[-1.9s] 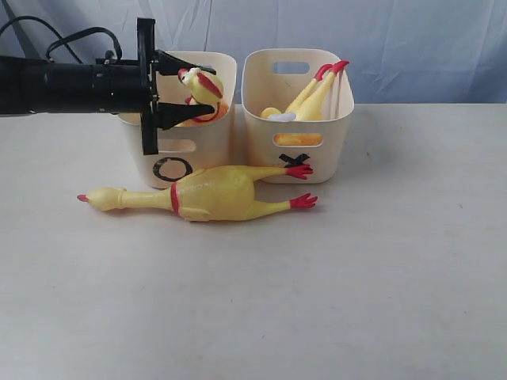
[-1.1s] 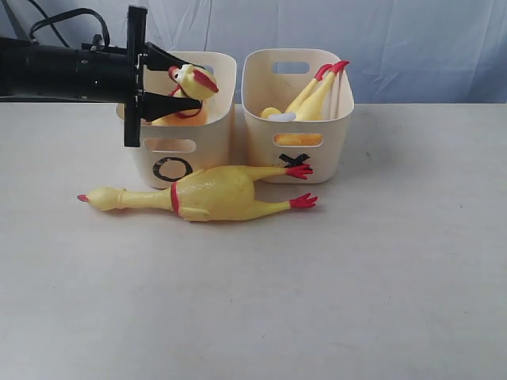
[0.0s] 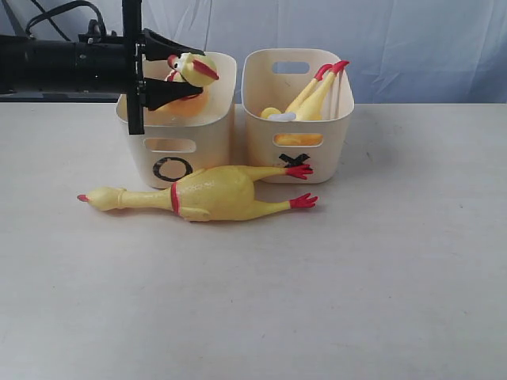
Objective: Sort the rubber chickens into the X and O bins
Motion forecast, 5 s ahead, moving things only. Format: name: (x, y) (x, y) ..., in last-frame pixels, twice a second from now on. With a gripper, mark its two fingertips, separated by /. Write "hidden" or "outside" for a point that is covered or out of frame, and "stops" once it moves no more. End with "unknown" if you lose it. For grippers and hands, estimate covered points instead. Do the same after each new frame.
small yellow rubber chicken: (184, 95) (189, 112) (192, 123) (192, 123) (192, 123) (192, 123) (192, 123) (192, 123) (194, 122) stops
robot's left gripper: (206, 89)/(209, 56) (205, 103)/(210, 26) (100, 81)/(133, 33) (62, 98)/(109, 76) (70, 112)/(112, 103) (83, 139)/(98, 143) (113, 179)/(118, 188) (130, 177)/(127, 193) (143, 169)/(140, 200) (145, 167)/(142, 198) (133, 198)/(133, 200)

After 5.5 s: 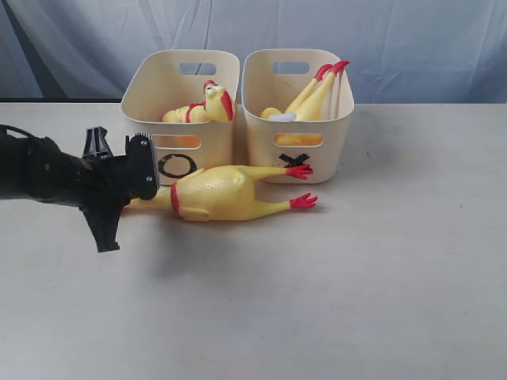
large yellow rubber chicken: (206, 195) (206, 195) (206, 195) (206, 195) (206, 195) (205, 198) (202, 206) (198, 199) (196, 149) (135, 51) (122, 42)
robot's left gripper: (133, 197)/(133, 197) (129, 193)/(131, 209) (129, 184)/(133, 220) (134, 185)/(135, 220) (147, 180)/(151, 214) (148, 196)/(150, 211) (148, 206)/(148, 219) (128, 219)/(126, 233) (116, 191)/(120, 207) (114, 110)/(126, 120) (133, 93)/(145, 95)

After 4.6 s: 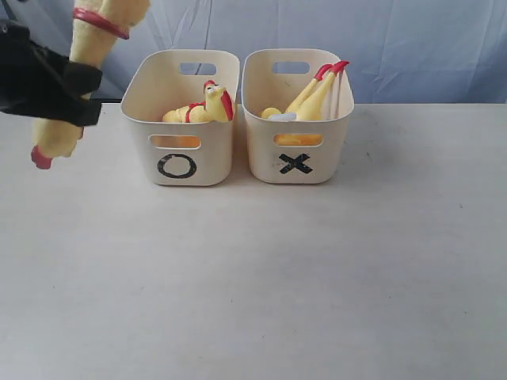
large yellow rubber chicken: (102, 16) (127, 48) (142, 67) (139, 67) (137, 67) (139, 77) (146, 89) (153, 101) (160, 113) stops
robot's left gripper: (94, 76)/(108, 84) (137, 99)/(148, 99) (154, 95)/(163, 88) (129, 100)/(137, 93) (136, 94)/(144, 86) (142, 99)/(149, 91) (146, 113)/(154, 105) (143, 115)/(162, 94) (135, 108)/(163, 77) (57, 84)/(57, 83) outside

